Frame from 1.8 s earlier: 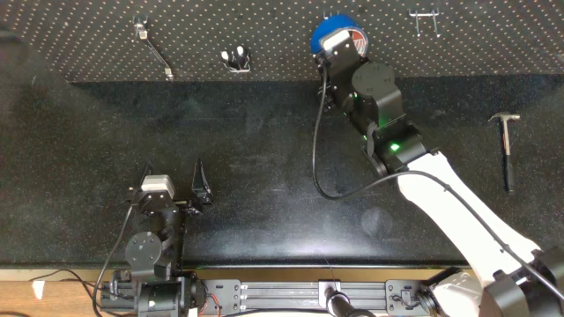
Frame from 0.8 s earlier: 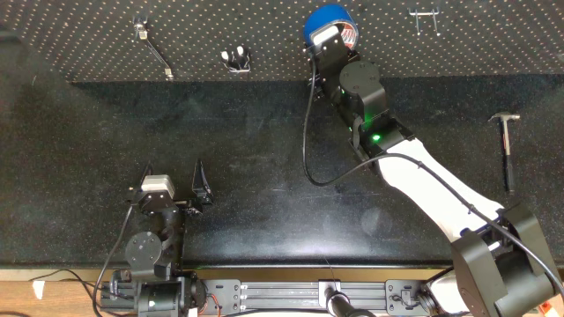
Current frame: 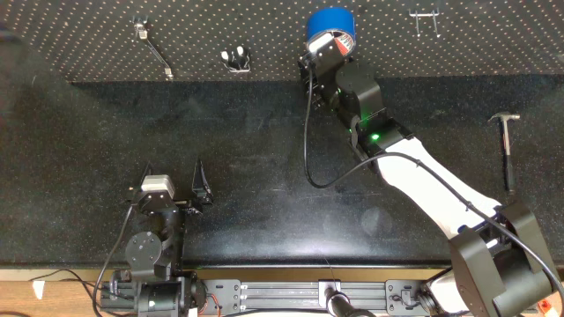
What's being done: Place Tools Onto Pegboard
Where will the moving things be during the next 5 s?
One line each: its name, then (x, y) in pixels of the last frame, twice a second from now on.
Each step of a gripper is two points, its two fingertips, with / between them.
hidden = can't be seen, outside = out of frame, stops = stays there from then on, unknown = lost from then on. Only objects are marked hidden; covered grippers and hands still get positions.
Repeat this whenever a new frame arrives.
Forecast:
claw hammer with black handle: (507, 151) hidden hidden (507, 151) (507, 151) (507, 151) (507, 151) (501, 150) (499, 143) (496, 117) (458, 92)
right gripper: (311, 66)/(330, 44) (357, 102)/(388, 88) (402, 137)/(446, 132) (453, 161)/(504, 161) (484, 165)/(533, 165) (487, 165)/(535, 163) (484, 163)/(524, 160) (492, 161)/(511, 159) (496, 153)/(505, 152) (491, 129)/(500, 130) (455, 106)/(464, 105)

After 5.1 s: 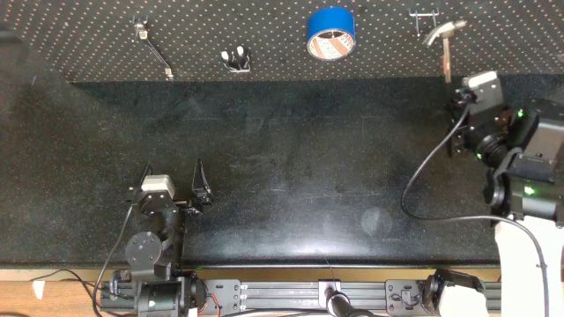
claw hammer with black handle: (447, 88) (434, 76) (429, 72) (429, 69) (425, 53) (421, 38) stops
right gripper: (444, 102)/(453, 101) (433, 88)/(441, 87) (428, 84)/(437, 83) (427, 80)/(436, 78) (419, 107)/(449, 96) (411, 138)/(462, 119) (409, 153)/(462, 140) (405, 161)/(457, 151) (408, 159)/(458, 153) stops

